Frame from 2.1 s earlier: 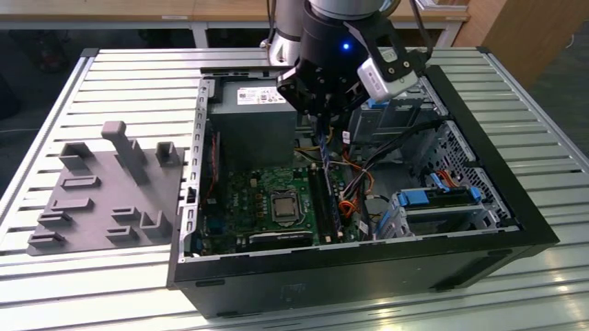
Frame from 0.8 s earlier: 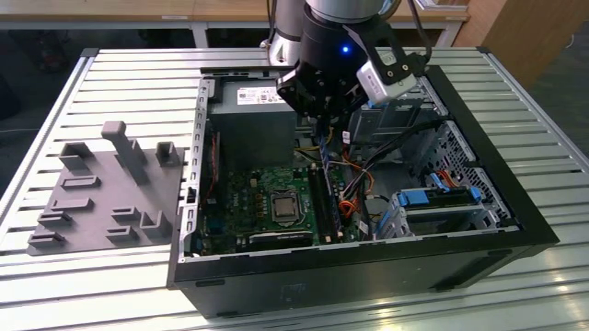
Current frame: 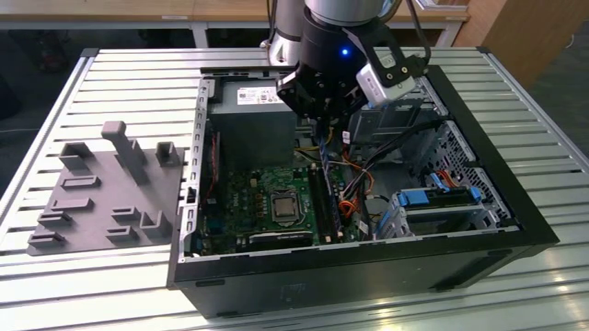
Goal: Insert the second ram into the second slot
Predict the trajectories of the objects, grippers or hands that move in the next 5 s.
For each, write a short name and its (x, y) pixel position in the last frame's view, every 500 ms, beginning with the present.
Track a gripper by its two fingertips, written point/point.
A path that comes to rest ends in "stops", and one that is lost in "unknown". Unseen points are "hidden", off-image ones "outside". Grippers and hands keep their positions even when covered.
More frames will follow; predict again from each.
RAM stick: (324, 156) (324, 158) (324, 160) (324, 165) (324, 169) (324, 171) (323, 174) (323, 176) (323, 178) stops
gripper: (323, 134)/(321, 134) (323, 136)/(321, 136) (323, 138)/(321, 138) (323, 142)/(321, 143) (323, 149)/(321, 149) (323, 153)/(321, 153) (323, 157)/(321, 157) (322, 159)/(320, 159) (322, 160)/(320, 161) stops

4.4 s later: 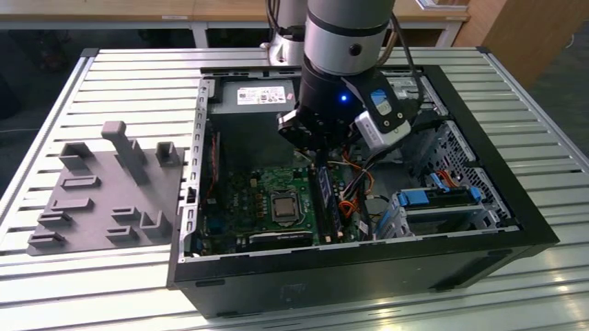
RAM stick: (322, 179) (322, 181) (321, 183) (321, 185) (320, 187) (320, 188) (320, 190) stops
gripper: (322, 162)/(320, 162) (321, 165)/(319, 165) (321, 167)/(319, 167) (321, 170)/(318, 170) (320, 172)/(318, 172) (320, 174)/(318, 174) (320, 177)/(318, 177) stops

